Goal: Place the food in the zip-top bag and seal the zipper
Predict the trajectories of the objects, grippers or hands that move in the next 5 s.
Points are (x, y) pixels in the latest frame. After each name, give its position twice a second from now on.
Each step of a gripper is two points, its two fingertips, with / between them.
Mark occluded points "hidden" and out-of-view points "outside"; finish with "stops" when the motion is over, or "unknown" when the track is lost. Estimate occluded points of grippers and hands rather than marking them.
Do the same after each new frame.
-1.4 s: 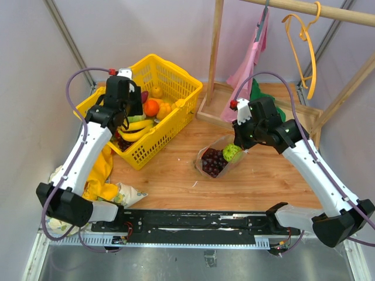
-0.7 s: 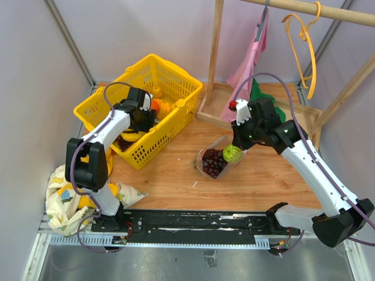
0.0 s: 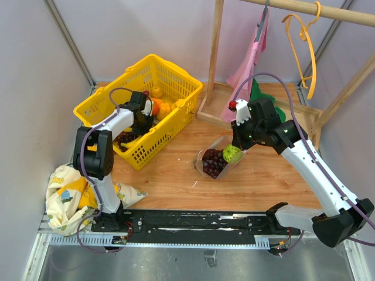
yellow banana: (135, 139) (137, 125) (140, 110) (153, 104) (177, 112) (206, 134) (222, 153) (220, 159) (217, 163) stops
robot's left gripper: (142, 136)/(148, 137) (142, 124)/(148, 125) (143, 111)/(149, 112) (157, 95)/(163, 98) (184, 108)/(188, 112) (219, 135)/(221, 140) (229, 150)/(232, 154) (224, 157)/(229, 161) (216, 152)/(227, 159) (205, 147)/(219, 156) (191, 153)/(203, 160)

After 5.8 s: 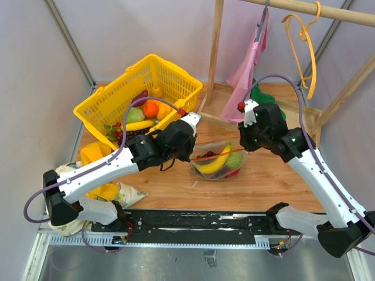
yellow banana: (214, 163) (214, 162) (214, 161) (221, 165) (222, 166) stops
yellow banana: (138, 125) (138, 125) (138, 125) (138, 125) (138, 125) (138, 125) (138, 125) (137, 127) (134, 129) (135, 121) (136, 108)
robot's left gripper: (192, 150)/(192, 150) (190, 149)/(190, 149) (188, 148)/(188, 148) (183, 132)/(194, 136) (137, 100)/(155, 101) (126, 108)/(143, 109) (133, 123)/(146, 127) (135, 125)/(146, 129) (141, 127)/(146, 129) (139, 120)/(145, 121) (137, 104)/(143, 105)
robot's right gripper: (241, 143)/(243, 142) (243, 145)/(243, 144) (240, 145)/(240, 145) (239, 144)/(240, 144) (239, 144)/(239, 144) (238, 144)/(238, 144) (236, 144)/(236, 144) stops

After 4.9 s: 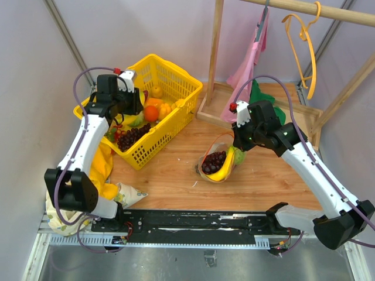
yellow banana: (224, 167) (224, 167) (224, 166) (223, 166) (223, 167) (223, 167) (222, 167) (222, 167) (220, 167) (214, 166) (206, 165)
yellow banana: (135, 110) (141, 96) (175, 113) (202, 129) (217, 140) (222, 151) (217, 160) (216, 163) (217, 165) (212, 164) (205, 163)
clear zip-top bag with orange zipper: (220, 157) (220, 157) (220, 157) (220, 157) (220, 157) (220, 157) (220, 158) (220, 159) (218, 159) (214, 160) (208, 160)
dark purple grape bunch: (213, 162) (213, 162) (213, 162) (213, 162) (213, 162) (213, 162) hidden hidden (211, 160) (206, 159) (199, 159)
bumpy green fruit: (236, 156) (236, 156) (236, 155) (236, 154) (236, 154) (236, 154) (235, 154) (235, 155) (234, 155) (231, 155) (225, 156)
robot's left gripper: (137, 106)/(143, 108) (142, 95)/(148, 96) (177, 111)/(181, 112) (204, 123)/(207, 124) (221, 137)/(224, 139) (225, 147)/(229, 149) (221, 156)/(226, 158) (212, 151)/(224, 157) (198, 151)/(213, 159) (194, 160)/(199, 162) (182, 153)/(182, 153)

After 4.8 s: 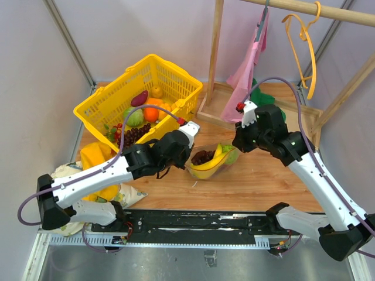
yellow banana: (210, 165) (198, 164) (190, 164) (190, 164) (190, 164) (191, 166) (192, 168) (192, 171) stops
yellow banana: (209, 163) (197, 164) (188, 166) (187, 165) (187, 165) (189, 164) (191, 164) (192, 166) stops
clear zip-top bag with orange zipper: (212, 160) (201, 159) (193, 159) (192, 159) (192, 159) (194, 161) (196, 164) (196, 166) stops
dark purple grape bunch: (203, 159) (192, 159) (183, 158) (183, 158) (183, 158) (186, 160) (189, 161) stops
bumpy green fruit: (229, 155) (217, 158) (208, 160) (207, 160) (208, 160) (212, 162) (215, 164) (216, 166) stops
robot's left gripper: (188, 155)/(188, 155) (173, 154)/(173, 154) (170, 153)/(170, 153) (170, 152)/(170, 152) (169, 152)/(169, 152) (169, 151)/(169, 151) (163, 148)/(165, 149) (167, 135)/(177, 142) (208, 141)/(212, 154) (222, 152)/(222, 162) (225, 158)/(225, 162)
robot's right gripper: (233, 143)/(234, 142) (227, 148)/(241, 137) (220, 169)/(231, 150) (214, 163)/(220, 147) (210, 164)/(215, 148) (214, 158)/(214, 158) (219, 157)/(219, 157) (220, 160)/(220, 160) stops

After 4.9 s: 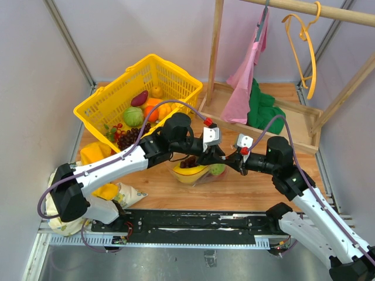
robot's left gripper: (225, 157)/(225, 162) (224, 157)/(224, 158) (220, 155)/(220, 157) (221, 157)/(221, 159) (220, 156)/(221, 158) (219, 154)/(220, 159) (219, 157)/(219, 158) (214, 156)/(214, 157) (216, 156)/(217, 157) stops
robot's right gripper: (220, 161)/(220, 161) (221, 160)/(221, 160) (220, 159)/(220, 159) (217, 160)/(219, 154) (215, 159)/(215, 159) (215, 159)/(215, 159) (217, 158)/(217, 158) (218, 158)/(218, 157) (217, 159)/(219, 154) (218, 157)/(218, 157) (223, 153)/(223, 153)

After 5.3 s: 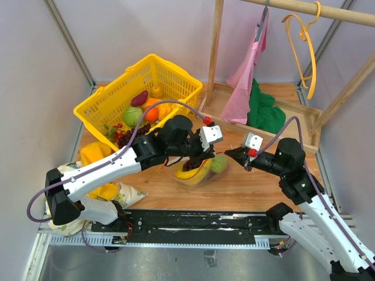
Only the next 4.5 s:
clear zip-top bag with orange zipper: (197, 168) (196, 168) (196, 168) (197, 168) (202, 167) (202, 169) (202, 170) (202, 170) (202, 170) (205, 167)
robot's left gripper: (214, 154)/(215, 155) (211, 155)/(212, 156) (213, 157)/(213, 158) (213, 154)/(213, 155) (206, 154)/(206, 155) (197, 158)/(197, 159) (202, 158)/(202, 158) (203, 158)/(203, 159) (203, 158)/(204, 159) (205, 155)/(205, 156)
robot's right gripper: (225, 152)/(225, 152) (220, 158)/(222, 150) (215, 157)/(216, 153) (220, 152)/(220, 152) (226, 149)/(226, 149) (225, 154)/(227, 149) (215, 162)/(218, 148) (213, 163)/(215, 149) (209, 160)/(209, 155) (216, 150)/(217, 150)

